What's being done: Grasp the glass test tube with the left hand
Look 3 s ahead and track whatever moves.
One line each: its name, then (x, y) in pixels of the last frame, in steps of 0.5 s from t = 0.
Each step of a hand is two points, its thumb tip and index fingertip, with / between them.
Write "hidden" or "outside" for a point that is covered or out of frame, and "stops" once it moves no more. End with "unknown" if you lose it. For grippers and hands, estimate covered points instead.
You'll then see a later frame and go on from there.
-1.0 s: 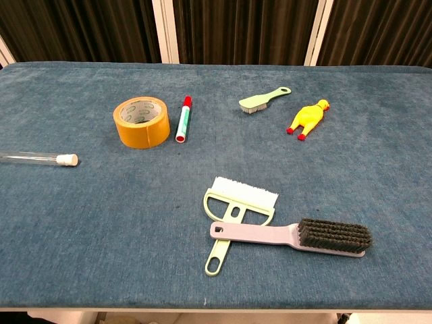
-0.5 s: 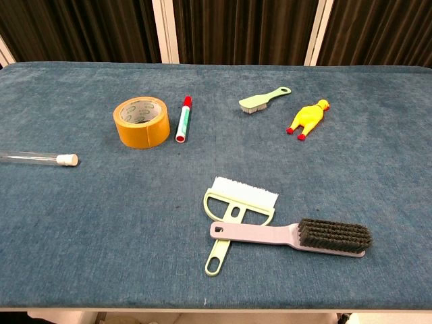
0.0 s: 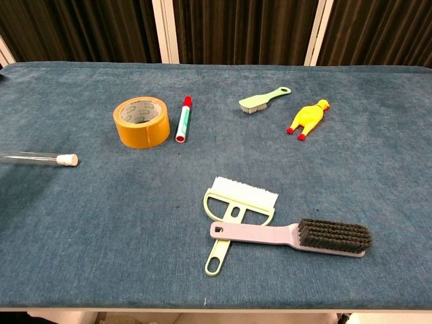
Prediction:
glass test tube with white stopper: (38, 159) (38, 159) (38, 159) (38, 159) (41, 162) (45, 146) (42, 74)
left robot hand: (0, 125)/(3, 78) (47, 158)/(72, 116) (22, 164)/(32, 140) (18, 168)/(22, 153) (26, 170)/(22, 157) (24, 148)/(20, 138) (13, 76)/(12, 61)

